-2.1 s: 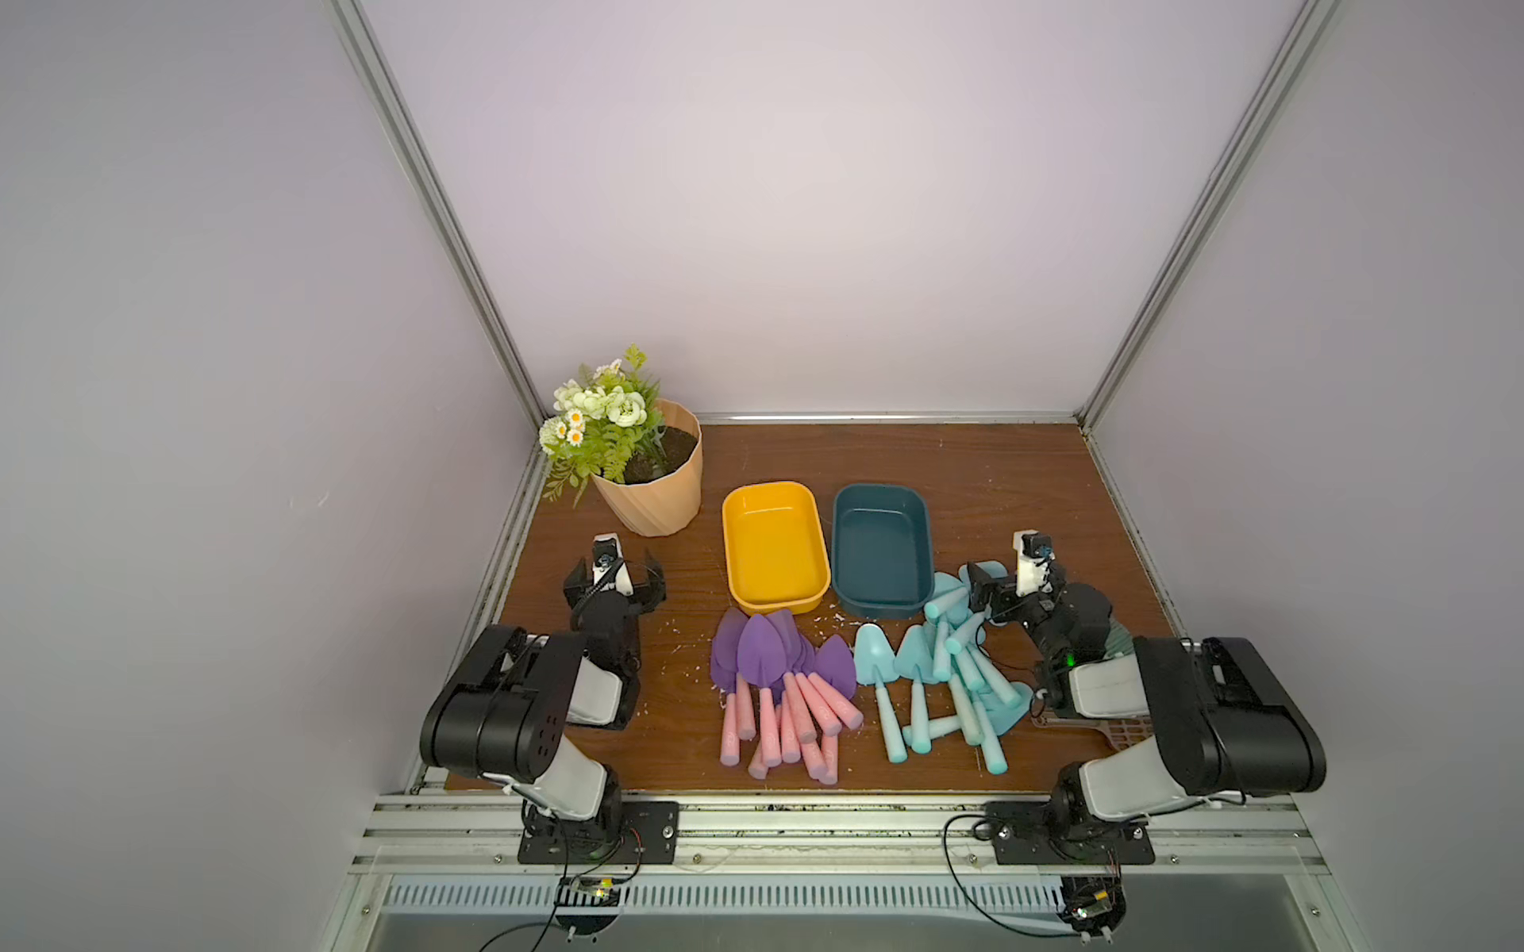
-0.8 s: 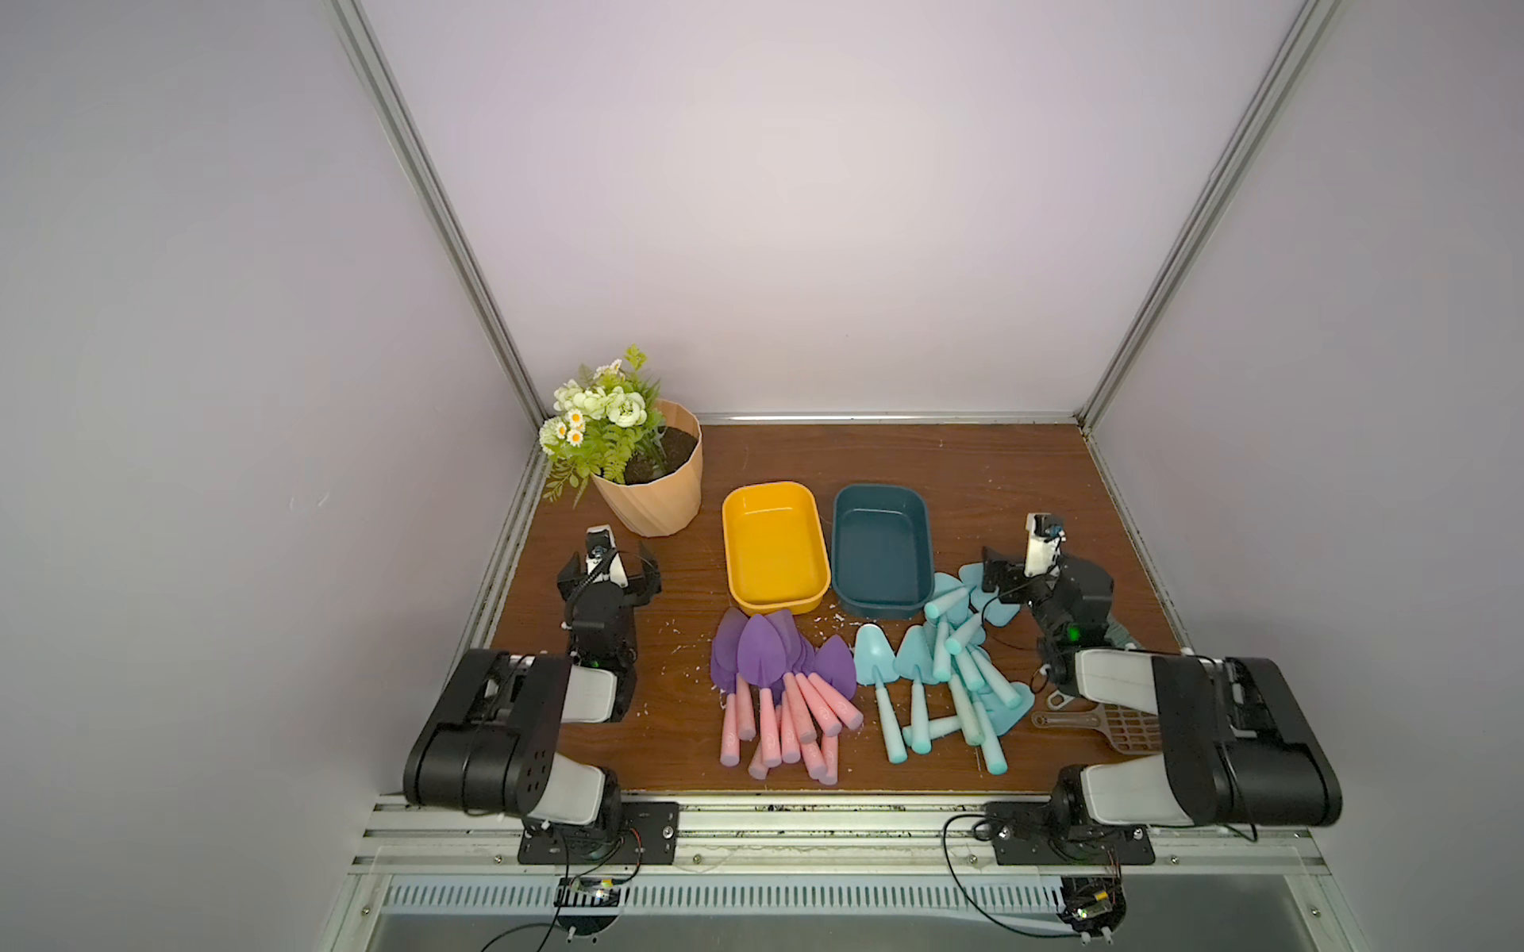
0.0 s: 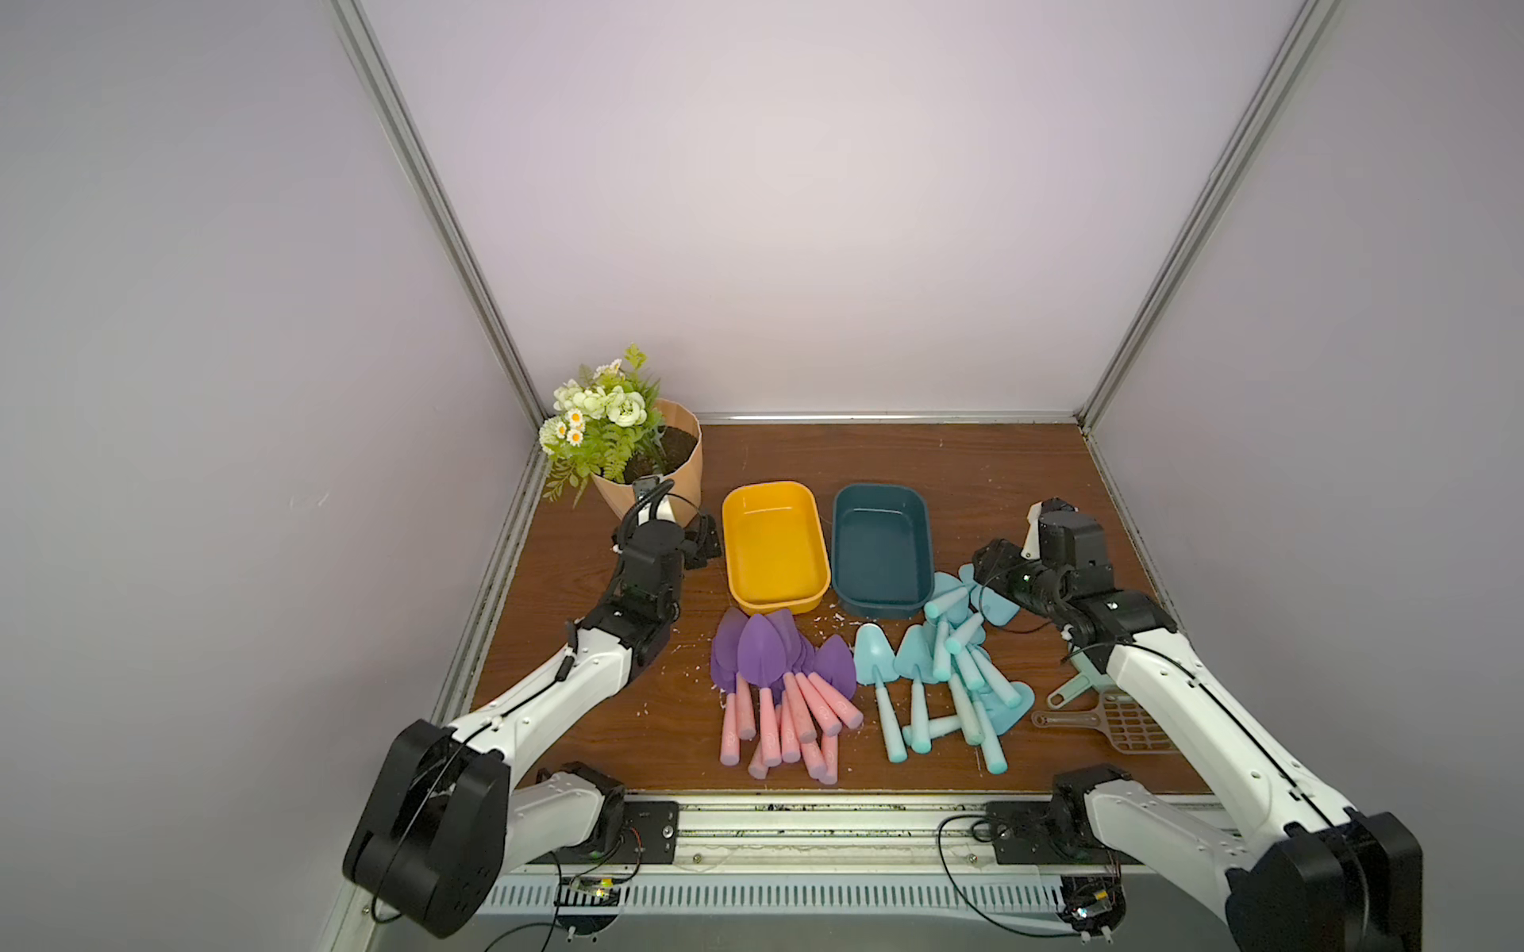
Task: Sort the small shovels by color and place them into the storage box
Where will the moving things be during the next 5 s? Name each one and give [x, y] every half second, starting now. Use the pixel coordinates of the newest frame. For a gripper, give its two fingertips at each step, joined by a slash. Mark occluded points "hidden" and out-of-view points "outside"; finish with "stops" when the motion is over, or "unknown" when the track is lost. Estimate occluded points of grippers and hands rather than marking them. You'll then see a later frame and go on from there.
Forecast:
light blue shovel: [983, 619] [983, 619] [983, 619] [983, 619] [983, 619] [985, 618] [983, 596] [945, 520] [877, 546] stops
robot's left gripper: [647, 517]/[706, 508] [703, 508]/[762, 509] [701, 512]/[760, 513] [699, 517]/[757, 519] [698, 520]/[757, 521] [699, 518]/[757, 520] [700, 519]/[758, 520] [707, 521]/[765, 521] [704, 540]/[762, 541] [701, 576]/[759, 576] [722, 638]/[776, 640]
robot's right gripper: [972, 554]/[999, 570] [950, 568]/[966, 591] [958, 573]/[978, 596] [959, 614]/[981, 636] [956, 618]/[974, 638] [953, 626]/[965, 639] [975, 623]/[986, 633] [917, 530]/[930, 534] [870, 565]/[882, 567] [852, 553]/[886, 558] [867, 513]/[893, 517]

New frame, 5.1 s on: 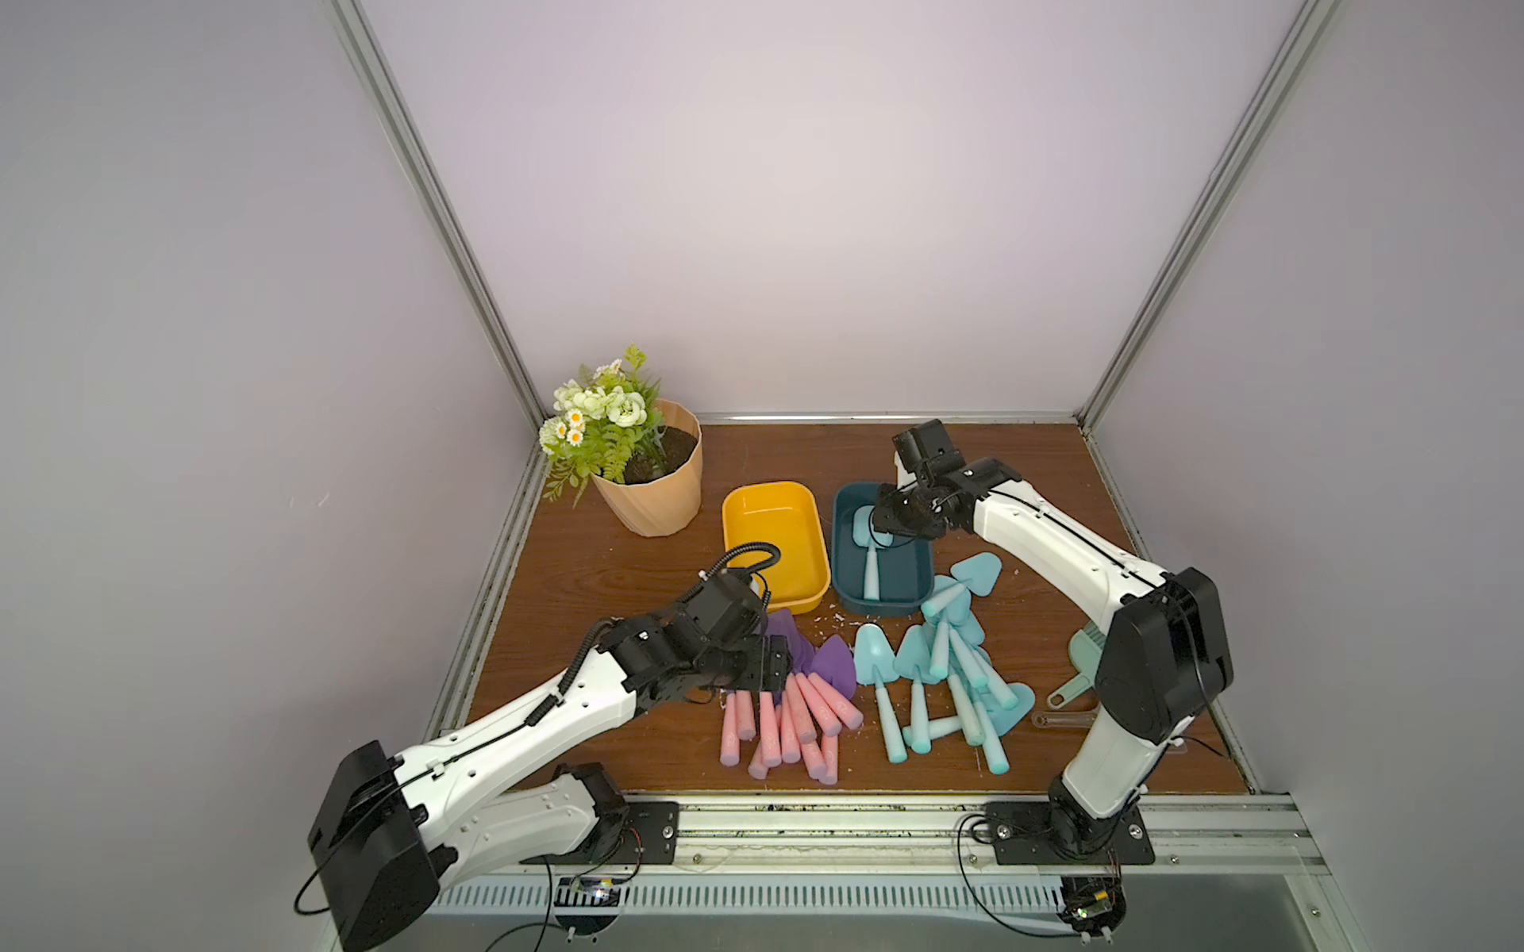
purple shovel with pink handle: [764, 685] [765, 686] [767, 688] [767, 688] [779, 659] [791, 569] [788, 515] [787, 532] [786, 550] stops
robot's left gripper: [738, 663]/[791, 665] [745, 701]/[790, 696] [754, 704]/[789, 700] [759, 709]/[781, 705] [771, 695]/[783, 693] [775, 550]/[786, 548] [790, 547]/[800, 544] [793, 552]/[814, 546] [785, 535]/[814, 528] [773, 545]/[804, 540] [768, 543]/[800, 538]
robot's right gripper: [870, 517]/[894, 521] [882, 535]/[899, 537] [894, 547]/[911, 549] [901, 550]/[919, 551] [901, 549]/[919, 550] [908, 540]/[926, 542] [918, 537]/[937, 541] [923, 558]/[951, 565] [960, 577]/[984, 596] [937, 579]/[957, 607] [931, 586]/[950, 614]

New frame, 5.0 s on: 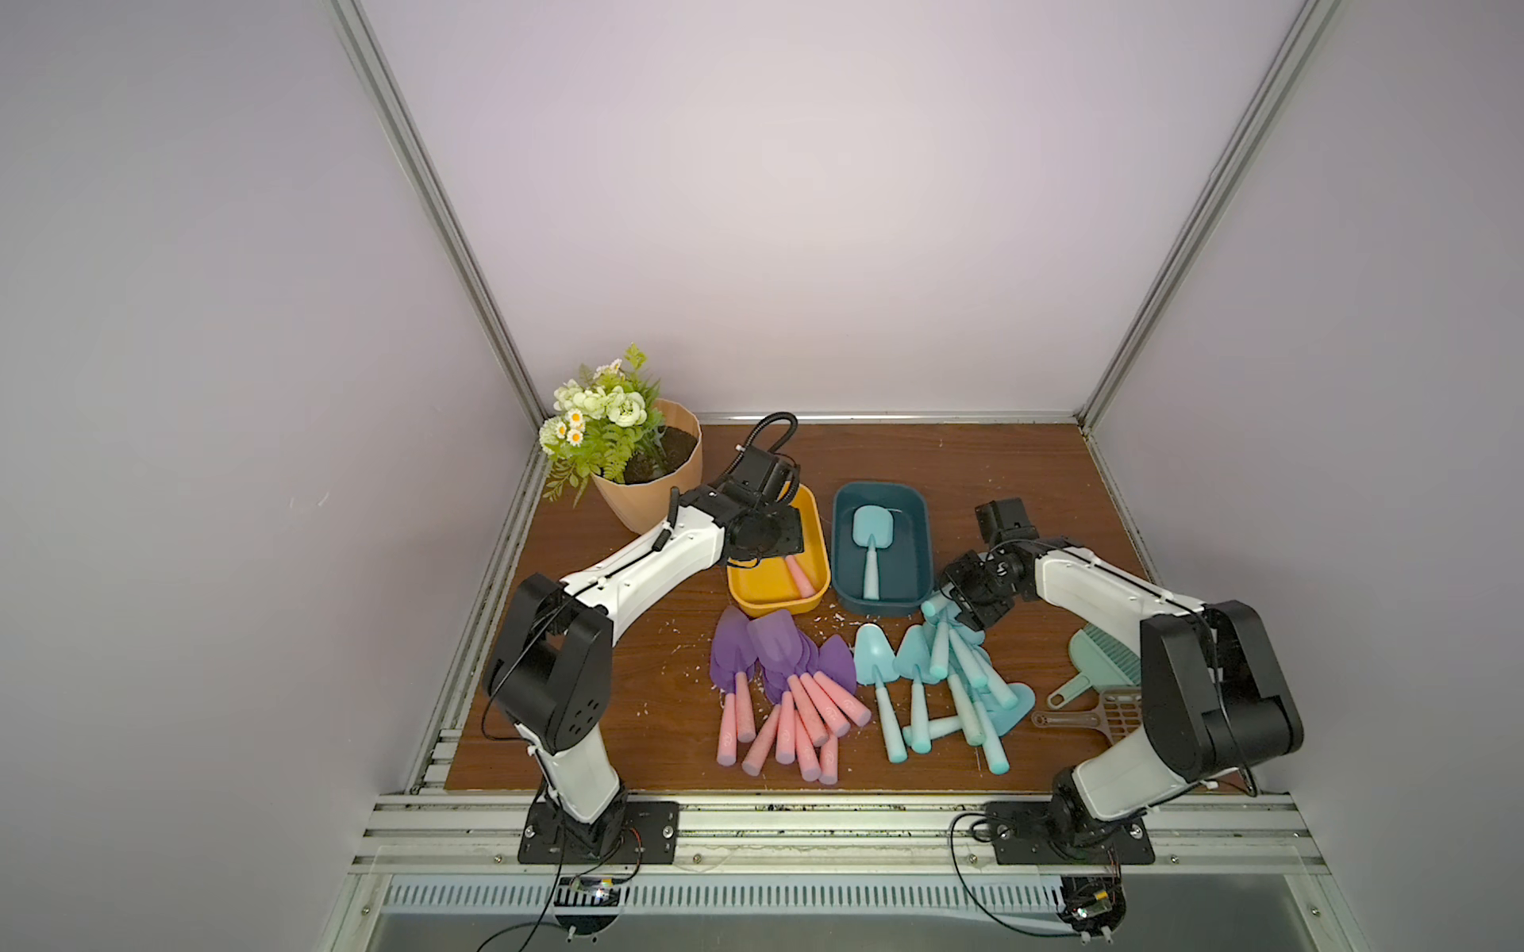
light blue shovel: [964, 583] [969, 556] [972, 514] [886, 525] [889, 546] stops
purple shovel with pink handle: [738, 669] [738, 669] [738, 669] [738, 669] [738, 669] [738, 669] [738, 669] [739, 671] [741, 651] [743, 593] [745, 536]
robot's left gripper: [768, 543]/[800, 538] [767, 547]/[799, 542] [756, 555]/[789, 549] [738, 560]/[771, 553] [732, 566]/[765, 559] [714, 632]/[749, 627] [725, 691]/[758, 684] [732, 694]/[761, 687] [741, 690]/[752, 688] [743, 631]/[754, 628] [745, 551]/[756, 549]
robot's right gripper: [931, 586]/[950, 614] [931, 584]/[938, 593] [950, 520]/[960, 527] [880, 554]/[891, 558] [872, 557]/[891, 562] [867, 536]/[898, 544] [873, 531]/[903, 537] [887, 538]/[916, 545] stops

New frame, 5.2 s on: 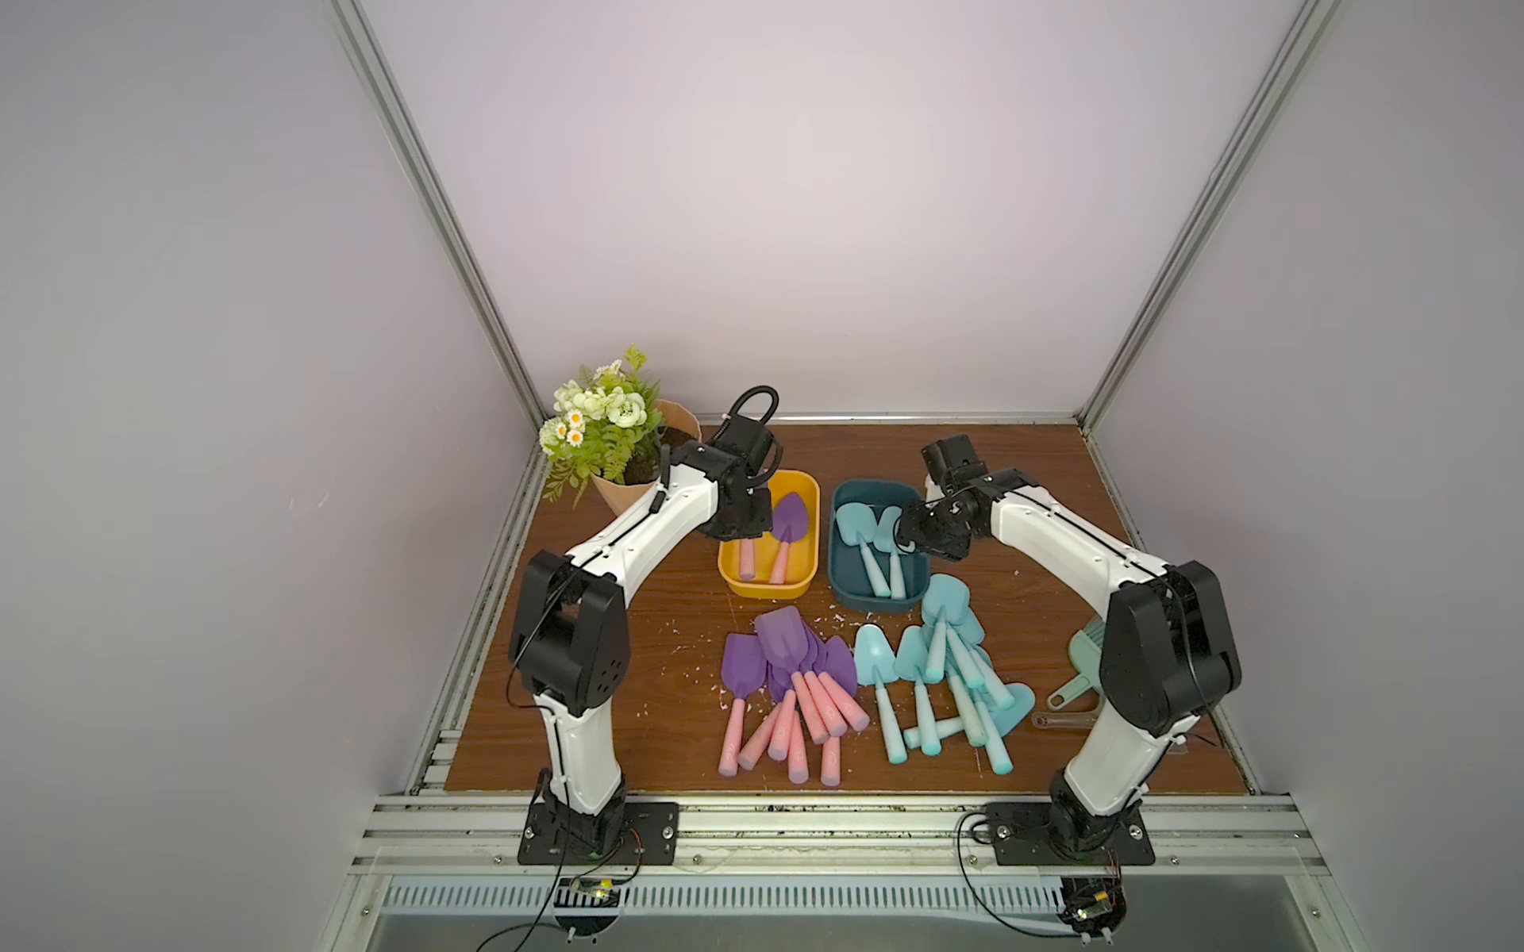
light blue shovel: [881, 688] [881, 688] [881, 688] [881, 688] [880, 689] [874, 681] [866, 634] [862, 579] [859, 536] stops
robot's left gripper: [745, 531]/[755, 530] [749, 547]/[764, 547] [743, 527]/[774, 524] [740, 508]/[773, 504] [737, 520]/[771, 516] [735, 522]/[769, 518] [735, 523]/[769, 519] [733, 545]/[767, 539] [733, 541]/[767, 535] [724, 568]/[761, 562] [717, 652]/[755, 644]
robot's right gripper: [894, 535]/[922, 545] [902, 534]/[932, 545] [868, 602]/[899, 603] [873, 688]/[903, 682] [865, 718]/[893, 710] [866, 703]/[878, 699] [874, 643]/[887, 641] [879, 538]/[890, 538] [857, 559]/[868, 559] [846, 548]/[877, 550] [863, 522]/[896, 522]

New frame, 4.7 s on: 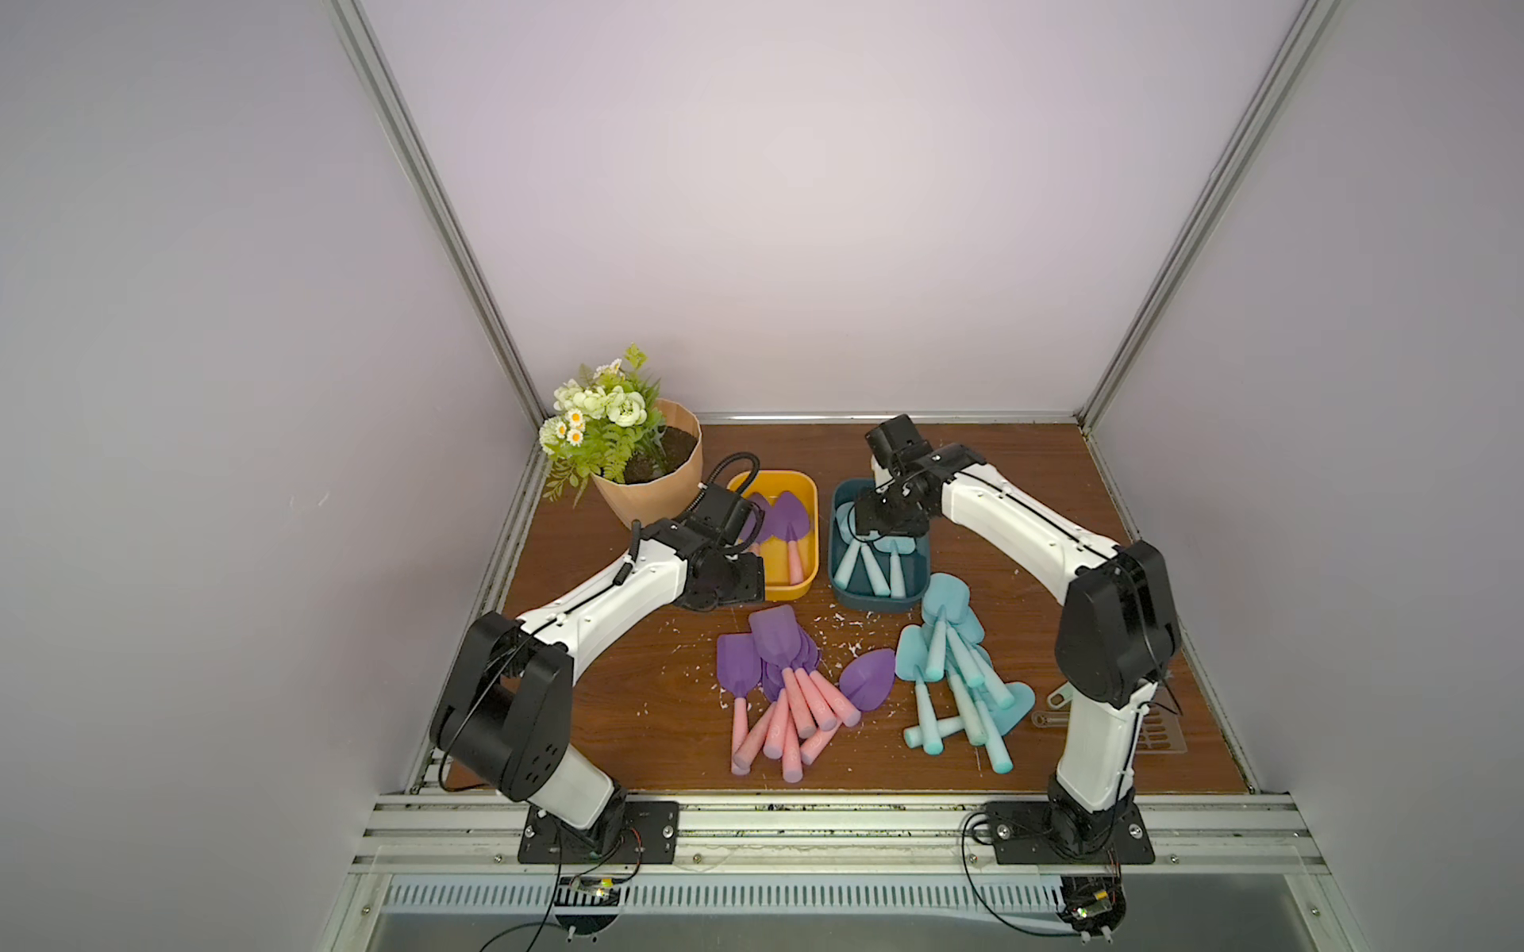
purple shovel with pink handle: [738, 700] [738, 700] [738, 700] [738, 693] [738, 645] [747, 605] [758, 568] [768, 538] stops
robot's left gripper: [727, 597]/[764, 592] [714, 675]/[753, 664] [722, 710]/[760, 700] [731, 721]/[743, 718] [724, 677]/[734, 674] [742, 515]/[752, 513] [763, 532]/[772, 532] [763, 550]/[773, 550] [761, 548]/[787, 547] [766, 511]/[795, 509] [764, 525]/[793, 523]
robot's right gripper: [854, 524]/[886, 526] [867, 539]/[900, 537] [869, 549]/[901, 546] [872, 542]/[904, 539] [874, 539]/[906, 537] [877, 530]/[910, 529] [898, 542]/[932, 544] [902, 547]/[937, 550] [906, 555]/[941, 557] [927, 630]/[956, 632] [920, 637]/[948, 642]

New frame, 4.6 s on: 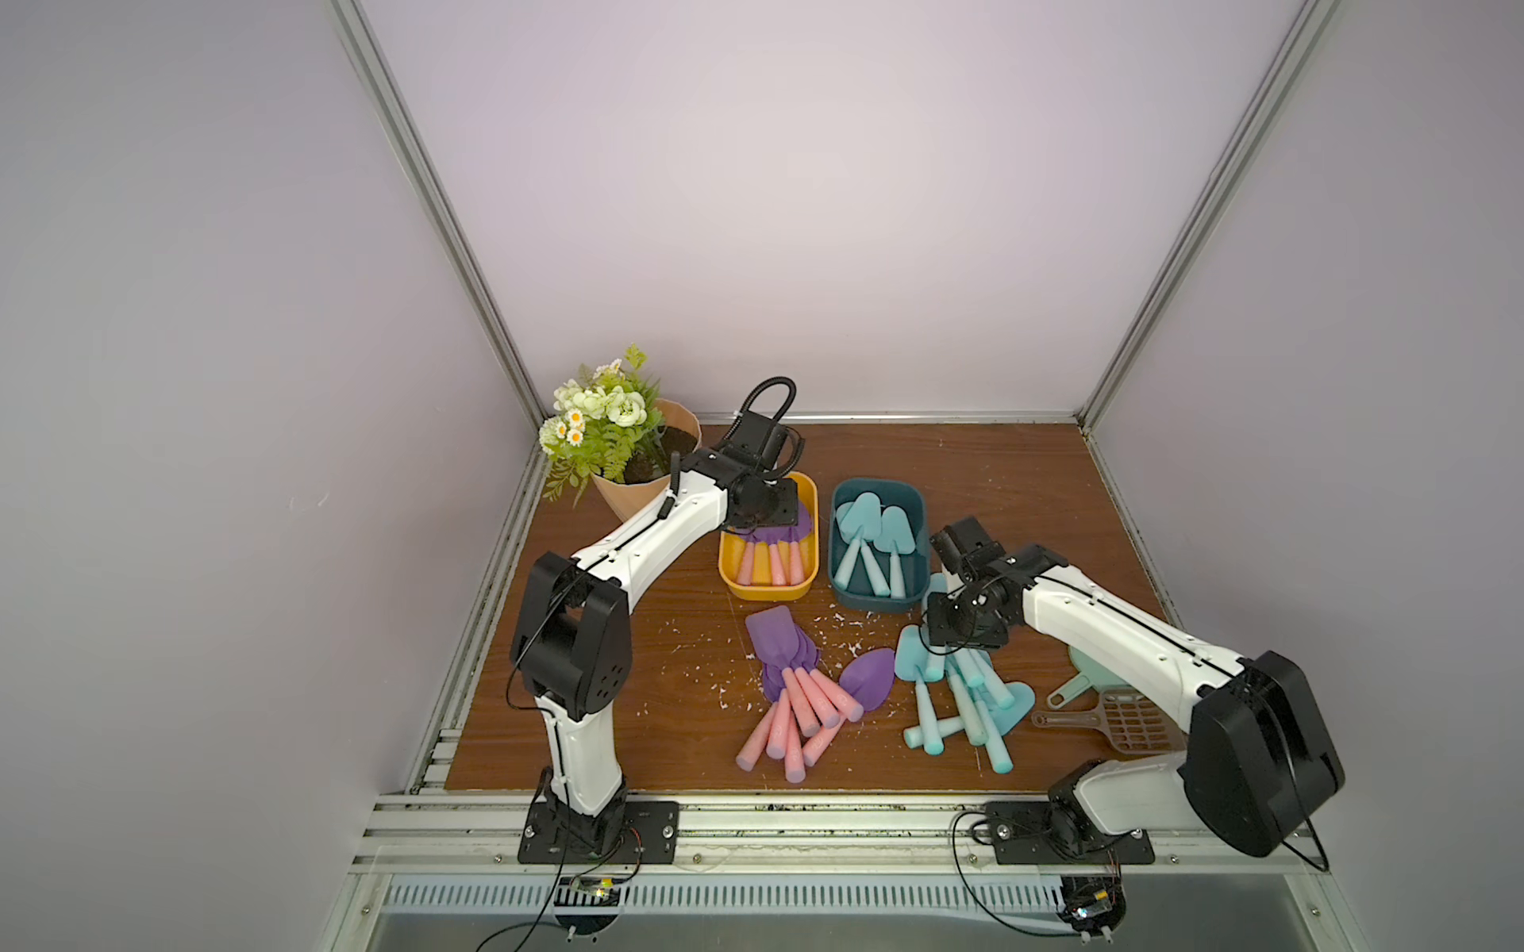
light blue shovel: [943, 624] [943, 624] [943, 624] [943, 624] [947, 608] [931, 561] [891, 544] stops
robot's left gripper: [766, 514]/[795, 512] [764, 525]/[793, 523] [760, 529]/[790, 527] [760, 529]/[790, 527] [760, 529]/[790, 527] [753, 540]/[783, 538] [746, 550]/[777, 547] [738, 571]/[771, 568] [765, 636]/[802, 638] [786, 685]/[824, 686] [777, 684]/[815, 680]
robot's right gripper: [927, 635]/[956, 638] [920, 638]/[947, 643] [917, 647]/[944, 651] [925, 652]/[939, 654] [944, 637]/[959, 641] [919, 557]/[933, 561] [877, 569]/[889, 572] [863, 564]/[898, 570] [872, 524]/[909, 529] [873, 553]/[908, 555] [871, 556]/[905, 557]

